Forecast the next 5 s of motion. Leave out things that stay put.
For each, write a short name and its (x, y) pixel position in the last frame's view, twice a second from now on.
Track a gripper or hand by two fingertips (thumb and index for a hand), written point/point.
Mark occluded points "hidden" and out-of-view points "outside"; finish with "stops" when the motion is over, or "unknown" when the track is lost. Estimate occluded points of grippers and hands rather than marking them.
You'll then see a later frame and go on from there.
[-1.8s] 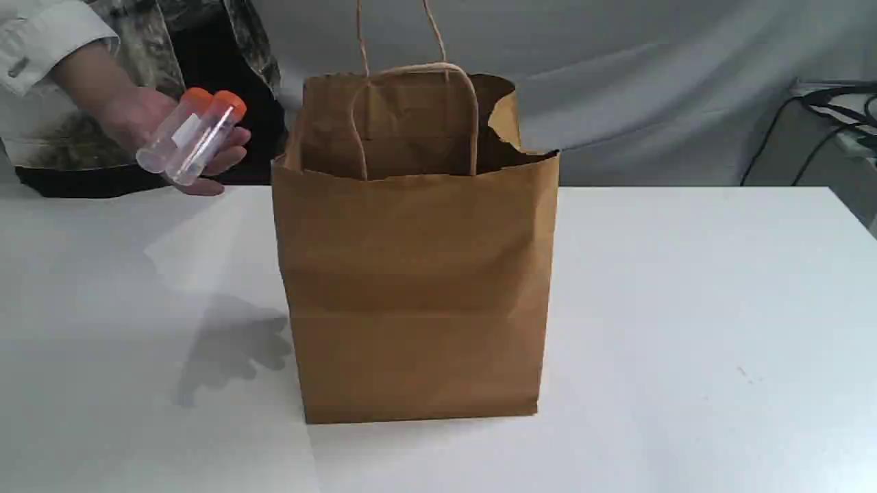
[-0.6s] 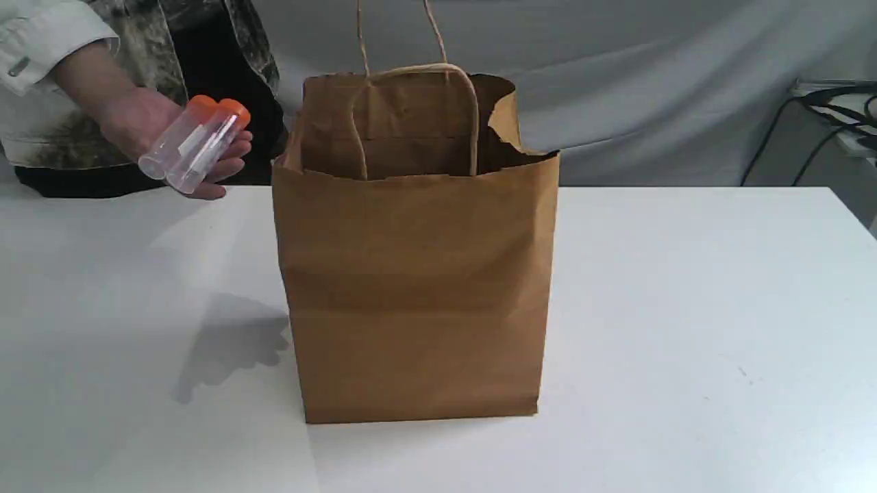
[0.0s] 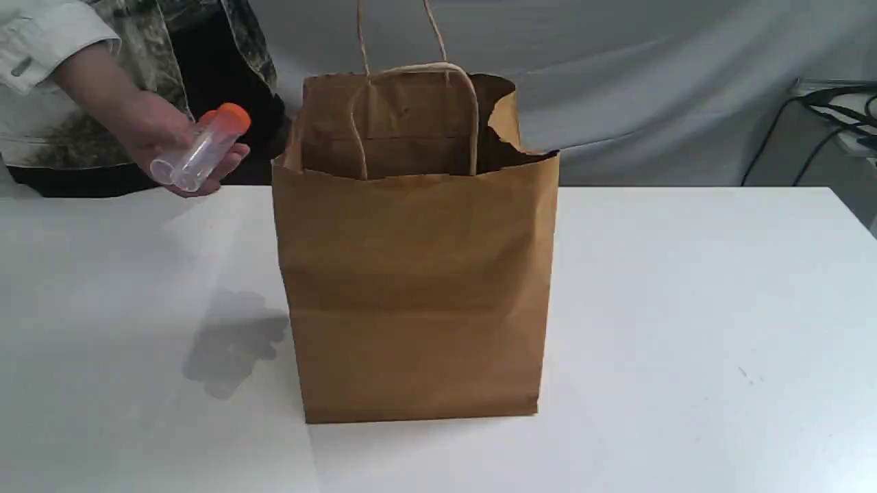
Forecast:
left gripper: outside outside outside outside outside outside outside (335, 40)/(326, 46) (330, 58)/(321, 64) (337, 74)/(327, 81) (345, 105)/(331, 111)

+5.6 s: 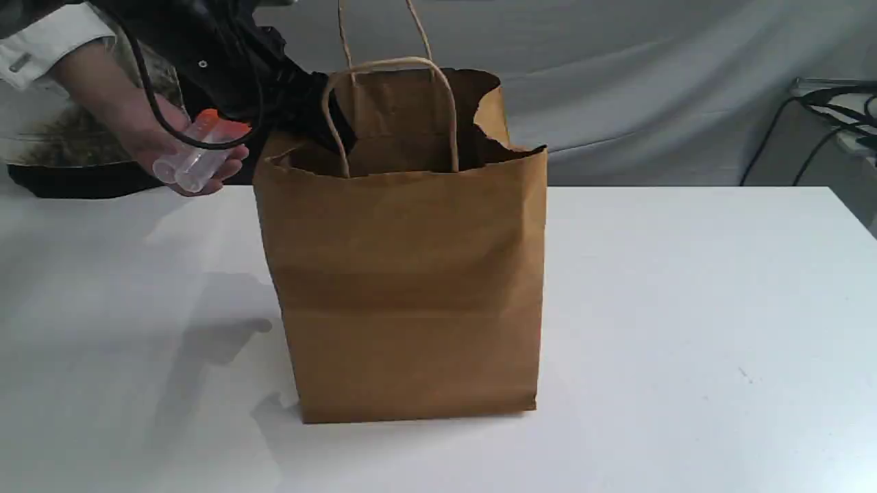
brown paper bag: (404, 246) (389, 251) (373, 256) (370, 258) (371, 258) (372, 260) (376, 265) (379, 269) (386, 276) (396, 288) (407, 308)
clear tube with orange cap: (189, 147) (190, 147) (190, 147) (190, 147) (190, 148) (191, 149) (192, 150) (193, 150) (194, 151) (195, 148) (199, 130)
clear tube with orange cap: (212, 151) (213, 151) (214, 151) (214, 151) (214, 153) (214, 154) (216, 155) (217, 156) (218, 157) (219, 153) (226, 133)
left gripper: (352, 147)/(333, 153) (334, 130)/(316, 137) (315, 113)/(298, 120) (309, 110)/(293, 117) (306, 111)/(292, 117) (306, 113)/(292, 118) (312, 117)/(299, 122) (319, 120)/(306, 125) (319, 123)/(305, 127) (311, 130)/(299, 134) (300, 154)/(287, 158)
right gripper: outside outside outside outside outside (558, 162)/(580, 129) (474, 178)/(500, 140) (391, 195)/(420, 151) (357, 211)/(377, 178) (358, 221)/(364, 204) (369, 202)/(373, 186)
hand on the left: (197, 130)/(247, 152) (198, 131)/(247, 153) (199, 131)/(247, 153) (199, 132)/(247, 154) (199, 132)/(247, 155) (199, 133)/(247, 156) (199, 133)/(248, 157) (200, 134)/(249, 157) (201, 135)/(250, 158) (204, 130)/(252, 155) (217, 104)/(259, 133)

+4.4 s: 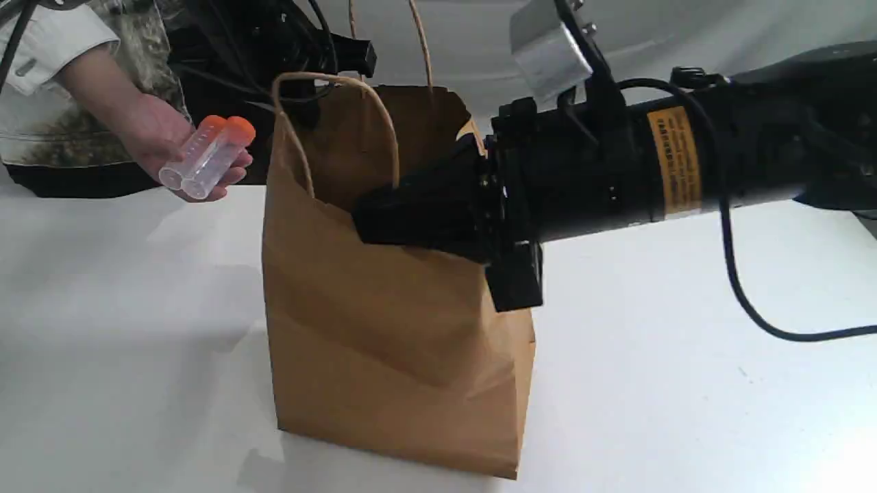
brown paper bag: (393, 283) (405, 304) (433, 301) (432, 293) (430, 279) (392, 261) (362, 253) (352, 258) (345, 260) (338, 260) (337, 260)
clear tube with orange cap: (195, 152) (198, 133) hidden hidden hidden hidden hidden hidden hidden hidden hidden
clear tube with orange cap: (218, 157) (225, 137) hidden (340, 25) hidden hidden hidden hidden hidden hidden hidden
left gripper: (314, 125)/(302, 129) (302, 149)/(290, 153) (260, 181)/(244, 189) (263, 186)/(244, 193) (252, 175)/(236, 186) (252, 134)/(237, 140) (254, 110)/(239, 113) (271, 103)/(238, 119) outside outside outside
right gripper: (356, 225)/(362, 208) (367, 206)/(372, 190) (345, 118)/(349, 103) (367, 100)/(367, 85) (389, 79)/(392, 67) (388, 108)/(390, 94) (392, 154)/(394, 141) (390, 204)/(407, 177) (388, 178)/(434, 129) (437, 129)/(499, 75) outside
hand on the left: (201, 136)/(251, 159) (214, 109)/(258, 137) (269, 11)/(285, 16) (349, 11)/(356, 27) (359, 38)/(384, 71) (213, 94)/(229, 120) (110, 127)/(115, 149) (92, 112)/(92, 136) (106, 86)/(109, 107) (111, 78)/(113, 100) (119, 84)/(118, 107)
hand on the right: outside outside outside outside outside outside outside (334, 90)/(345, 110) (353, 94)/(364, 114) stops

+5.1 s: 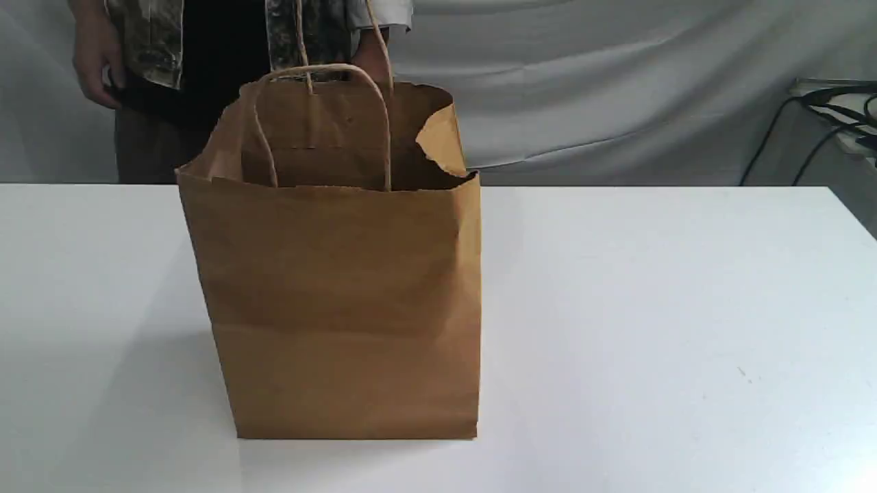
hand on the left: (121, 85)/(119, 108) (132, 92)/(131, 114) (133, 91)/(132, 114) (133, 92)/(132, 116) (132, 94)/(130, 118) (131, 92)/(129, 116) (133, 90)/(130, 114) (133, 90)/(132, 114) (134, 93)/(133, 115) stops

